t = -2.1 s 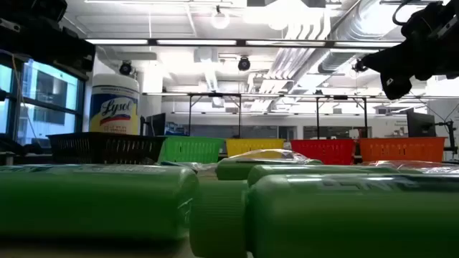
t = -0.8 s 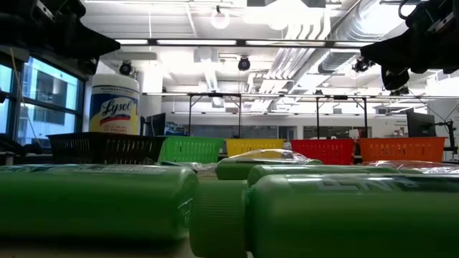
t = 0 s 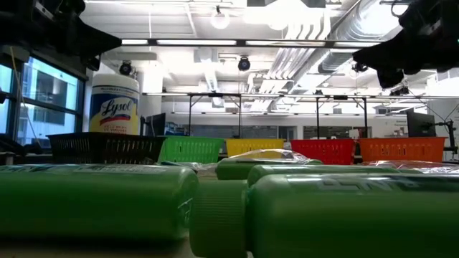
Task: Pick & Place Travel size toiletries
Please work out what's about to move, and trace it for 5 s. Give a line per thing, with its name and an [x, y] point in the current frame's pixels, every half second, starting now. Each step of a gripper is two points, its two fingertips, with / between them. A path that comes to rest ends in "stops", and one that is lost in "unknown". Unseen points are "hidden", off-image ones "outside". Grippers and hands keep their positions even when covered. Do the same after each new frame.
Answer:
small green bottle: [286, 168] [286, 168] [286, 168] [286, 168] [286, 168] [287, 168] [282, 163] [258, 102] hidden hidden hidden
robot's left gripper: [118, 43]/[118, 43] [110, 56]/[110, 56] [109, 57]/[109, 57] [109, 58]/[109, 58] [109, 58]/[109, 58] [108, 58]/[108, 58] [108, 58]/[108, 58] [108, 58]/[108, 58] [106, 55]/[106, 55] stops
robot's right gripper: [351, 54]/[351, 54] [288, 41]/[288, 41] [259, 85]/[264, 92] [262, 134]/[278, 141] [269, 149]/[285, 152] [279, 173]/[294, 173] [285, 174]/[291, 173] [258, 117]/[264, 120] outside [320, 5]/[318, 17] [334, 31]/[333, 41]

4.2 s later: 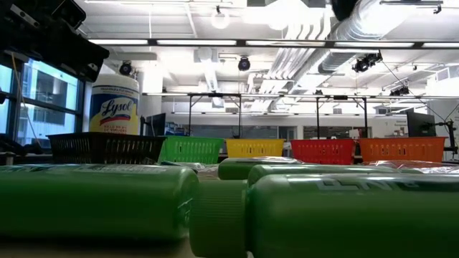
small green bottle: hidden hidden hidden [285, 44] [265, 91] [262, 109] [258, 126] [255, 135] hidden hidden hidden
robot's right gripper: outside [330, 25]/[328, 35] [327, 30]/[327, 40] [280, 48]/[284, 54] [261, 93]/[268, 99] [260, 104]/[268, 107] [249, 134]/[258, 136] [250, 141]/[259, 143] [244, 142]/[260, 146] [218, 6]/[226, 21] outside

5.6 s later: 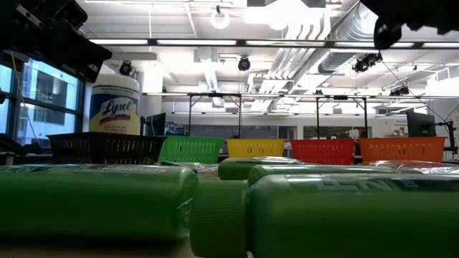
toothbrush in clear wrapper: [244, 168] [244, 168] [244, 168] [244, 168] [244, 168] [244, 168] [244, 168] [244, 170] [244, 160] [236, 86] [180, 15]
robot's left gripper: [109, 57]/[109, 57] [111, 59]/[111, 59] [120, 61]/[120, 61] [156, 85]/[155, 85] [223, 130]/[210, 133] [224, 156]/[211, 159] [224, 161]/[210, 164] [226, 175]/[218, 178] [224, 172]/[223, 173] [224, 101]/[224, 101] outside
robot's right gripper: outside [363, 30]/[363, 30] [362, 34]/[362, 34] [362, 32]/[362, 33] [362, 36]/[362, 36] [362, 37]/[362, 37] [362, 38]/[362, 38] [362, 38]/[362, 39] stops

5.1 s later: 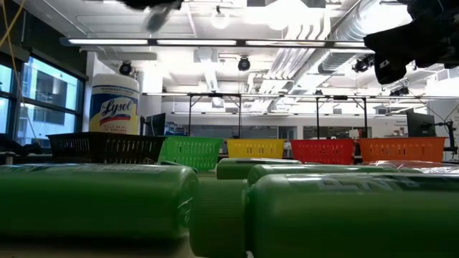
toothbrush in clear wrapper: [166, 3] [190, 38] [193, 73] [195, 109] [201, 123] [204, 131] [205, 135] [206, 138] stops
robot's left gripper: outside [188, 49]/[187, 49] [198, 89]/[198, 89] [191, 113]/[191, 113] [192, 122]/[192, 122] [192, 140]/[191, 140] [193, 142]/[189, 143] [194, 118]/[187, 120] [191, 54]/[187, 50] outside [126, 45]/[126, 45]

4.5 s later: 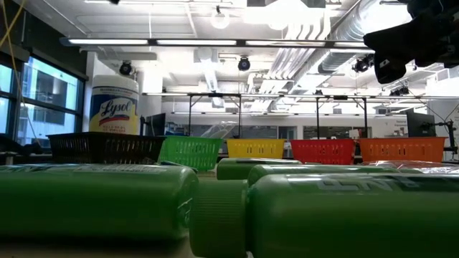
robot's left gripper: outside [126, 45]/[126, 45] [120, 67]/[120, 67] [119, 67]/[119, 67] [118, 67]/[118, 67] [117, 70]/[117, 70] [118, 69]/[118, 69] [117, 69]/[117, 69] [116, 69]/[116, 69] [116, 69]/[116, 69] [109, 26]/[109, 26]
robot's right gripper: [364, 39]/[363, 39] [364, 39]/[363, 39] [364, 41]/[363, 41] [362, 44]/[361, 44] [348, 67]/[348, 67] [378, 112]/[378, 113] [434, 155]/[410, 161] [454, 211]/[410, 204] [402, 206]/[391, 202] [364, 161]/[363, 161] [300, 95]/[300, 96]

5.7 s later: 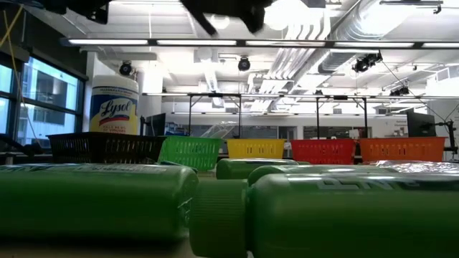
black razor: [191, 6] [187, 1] hidden hidden hidden hidden hidden [110, 63] [114, 92] [117, 117] [120, 125]
robot's left gripper: outside outside outside outside outside outside outside [121, 38]/[120, 38] [126, 86]/[124, 87] [123, 117]/[122, 118] [115, 132]/[114, 133]
robot's right gripper: [186, 4]/[187, 6] outside outside outside outside outside outside outside outside [344, 0]/[343, 1] outside

